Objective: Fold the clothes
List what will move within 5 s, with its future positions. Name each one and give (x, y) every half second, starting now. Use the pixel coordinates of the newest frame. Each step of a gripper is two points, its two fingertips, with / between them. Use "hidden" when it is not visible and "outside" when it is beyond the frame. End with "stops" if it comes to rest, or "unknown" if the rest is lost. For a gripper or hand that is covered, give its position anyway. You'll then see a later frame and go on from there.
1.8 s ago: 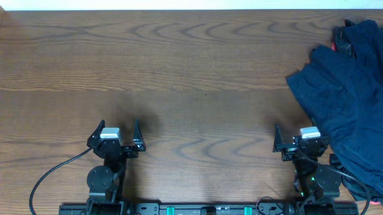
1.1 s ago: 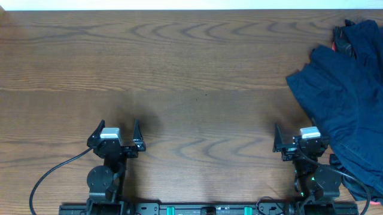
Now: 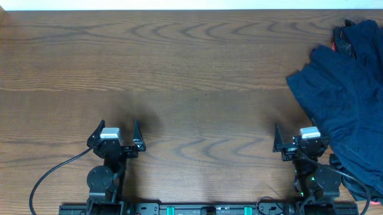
robot's left gripper: (105, 121)/(136, 121) (105, 121)/(136, 121) (105, 121)/(136, 121) (105, 121)/(136, 121) (105, 121)/(136, 121) (105, 121)/(136, 121) (105, 121)/(136, 121) (104, 121)/(136, 121) (107, 127)/(137, 125) (102, 118)/(134, 115) (105, 116)/(136, 111)
robot's right gripper: (277, 123)/(311, 119) (277, 123)/(311, 119) (277, 123)/(311, 119) (277, 123)/(311, 119) (277, 123)/(311, 119) (277, 123)/(311, 119) (277, 123)/(311, 119) (277, 123)/(311, 119) (276, 124)/(308, 122) (284, 103)/(317, 104) (282, 78)/(314, 79)

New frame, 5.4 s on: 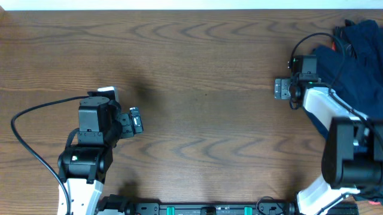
navy blue shorts: (350, 102) (350, 102) (325, 92) (305, 85) (303, 84) (303, 84) (303, 84) (303, 84) (292, 85) (236, 89) (183, 83)
robot's left gripper: (105, 115)/(136, 111) (105, 116)/(136, 111) (105, 115)/(136, 111) (104, 114)/(136, 110) (129, 116)/(156, 112) (195, 114)/(219, 115) (237, 133)/(259, 131) (251, 130)/(267, 127) (251, 125)/(251, 125) (161, 96)/(162, 96) (134, 127)/(152, 110)
robot's right gripper: (282, 87)/(310, 87) (299, 84)/(304, 84) (276, 75)/(276, 75) (199, 42)/(229, 33) (282, 58)/(318, 59) (299, 82)/(334, 87) (297, 85)/(332, 90) stops

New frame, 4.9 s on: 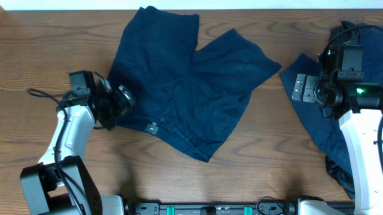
navy blue shorts: (183, 83) (183, 83) (182, 85) (178, 94) (170, 103) (169, 102) (168, 101) stops
robot's left gripper: (123, 117)/(140, 100) (175, 142)/(192, 130) (200, 149)/(212, 142) (173, 178)/(173, 178) (138, 163)/(139, 162) (132, 161)/(133, 160) (121, 149)/(121, 149) (128, 160)/(129, 160) (134, 169)/(134, 169) stops
robot's right gripper: (299, 85)/(334, 90) (299, 85)/(334, 90) (299, 85)/(334, 90) (294, 88)/(328, 91) (249, 114)/(271, 112) (240, 122)/(255, 120) (254, 103)/(254, 103) (258, 120)/(267, 121) (247, 139)/(256, 141) (245, 140)/(256, 146) (247, 132)/(247, 132)

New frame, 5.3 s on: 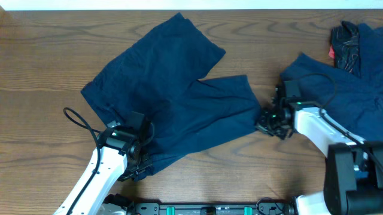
navy blue shorts: (168, 99) (168, 99) (168, 99) (168, 99) (167, 99) (167, 99) (168, 94) (172, 90) (179, 88) (173, 89) (163, 90)
robot's left gripper: (134, 169)/(135, 169) (135, 169)/(136, 169) (135, 169)/(136, 169) (135, 169)/(136, 169) (135, 169)/(136, 169) (135, 170)/(135, 169) (134, 149)/(135, 149) (137, 149)/(137, 149) (114, 130)/(115, 130) (89, 109)/(89, 109) (74, 115)/(81, 103)
robot's right gripper: (259, 128)/(259, 128) (267, 121)/(284, 131) (256, 134)/(272, 142) (250, 129)/(265, 135) (253, 130)/(253, 130) (257, 127)/(257, 127) (271, 72)/(271, 72) (291, 60)/(291, 60) (250, 23)/(250, 23) (211, 25)/(211, 25) (191, 30)/(216, 24)

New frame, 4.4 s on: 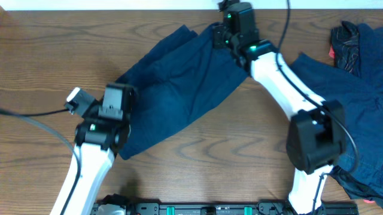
navy blue shorts: (175, 89) (165, 89) (163, 90) (163, 90) (168, 92) (195, 97) (201, 98) (199, 98) (193, 95) (178, 103) (169, 107)
robot's left gripper: (94, 112)/(95, 111) (75, 113)/(80, 103) (86, 113)/(97, 101) (107, 124)/(118, 114) (116, 123)/(129, 114) (115, 124)/(130, 114) (118, 127)/(136, 116) (142, 122)/(145, 121) (148, 120)/(149, 120) (148, 102)/(148, 102) (147, 98)/(147, 98)
robot's right gripper: (216, 26)/(216, 26) (194, 24)/(209, 20) (226, 50)/(252, 48) (212, 72)/(234, 70) (220, 77)/(220, 77) (255, 89)/(275, 90) (248, 70)/(255, 70) (211, 93)/(213, 92) (194, 102)/(196, 101) (153, 124)/(155, 123) (158, 109)/(168, 106)

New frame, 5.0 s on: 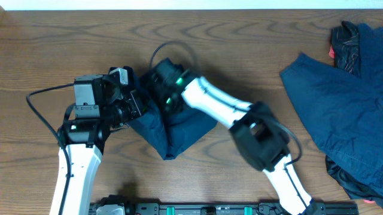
navy blue shorts: (169, 107) (178, 100) (180, 101) (182, 102) (182, 102) (180, 102) (181, 101) (183, 100) (181, 101) (137, 91) (102, 91)
robot's left gripper: (147, 98)/(147, 98) (160, 84)/(161, 84) (199, 86)/(200, 86) (182, 75)/(193, 76) (134, 65)/(145, 61) (142, 93)/(146, 92) (149, 130)/(150, 129) (151, 96)/(165, 91) (191, 110)/(196, 110) (136, 104)/(145, 101) (89, 105)/(103, 99)
robot's right gripper: (158, 109)/(168, 106) (209, 87)/(218, 86) (205, 99)/(215, 97) (217, 95)/(229, 94) (189, 89)/(199, 86) (189, 131)/(199, 127) (212, 98)/(225, 93) (216, 71)/(235, 66) (237, 57)/(259, 55) (245, 61)/(268, 60) (245, 63)/(268, 62)

